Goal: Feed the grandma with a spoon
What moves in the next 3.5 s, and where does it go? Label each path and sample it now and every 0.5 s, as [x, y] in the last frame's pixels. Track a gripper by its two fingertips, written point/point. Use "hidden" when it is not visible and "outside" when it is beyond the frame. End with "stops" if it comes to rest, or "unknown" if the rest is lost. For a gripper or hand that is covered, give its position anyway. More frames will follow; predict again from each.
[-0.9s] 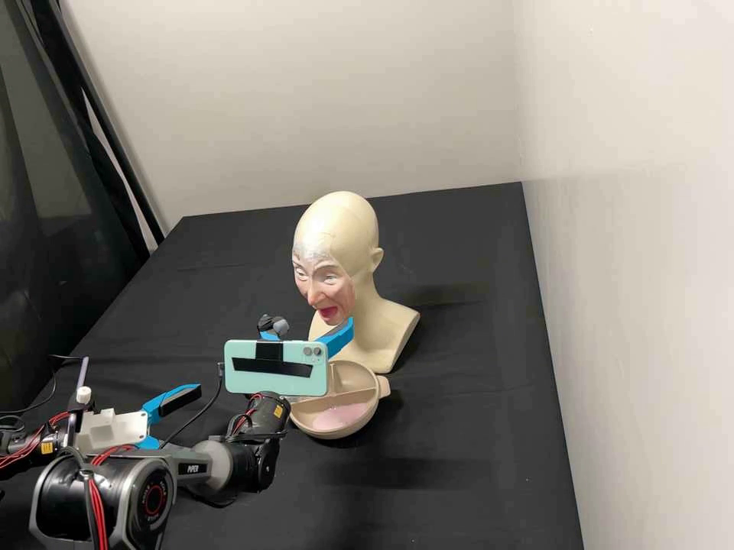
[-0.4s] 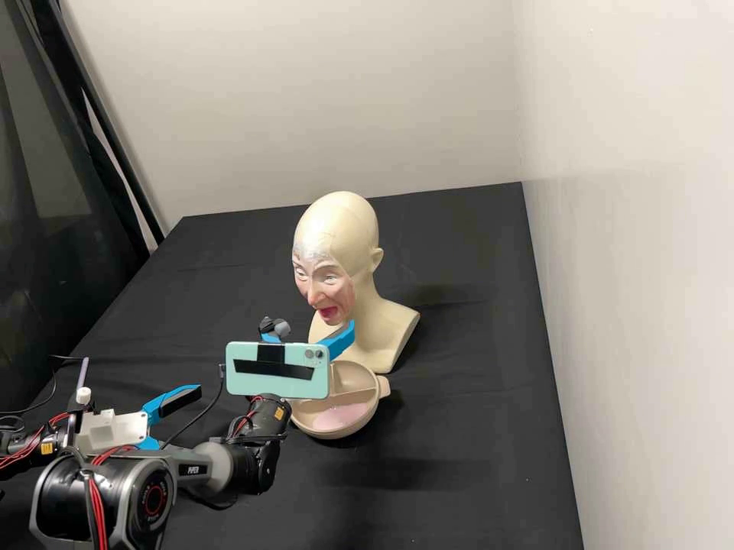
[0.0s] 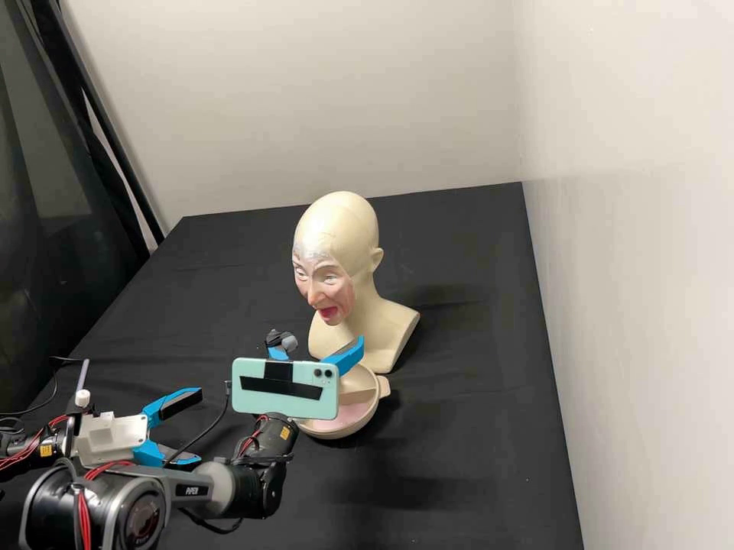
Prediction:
left gripper: [202, 392]/[201, 461] [202, 394]/[201, 464] [203, 397]/[200, 468] [203, 399]/[198, 470] [203, 403]/[197, 474] stops
right gripper: [275, 335]/[362, 337] [273, 346]/[361, 349] [285, 362]/[359, 363] [300, 381]/[362, 383] [311, 395]/[361, 397] [314, 398]/[351, 398] [316, 397]/[339, 396] [319, 399]/[333, 398]

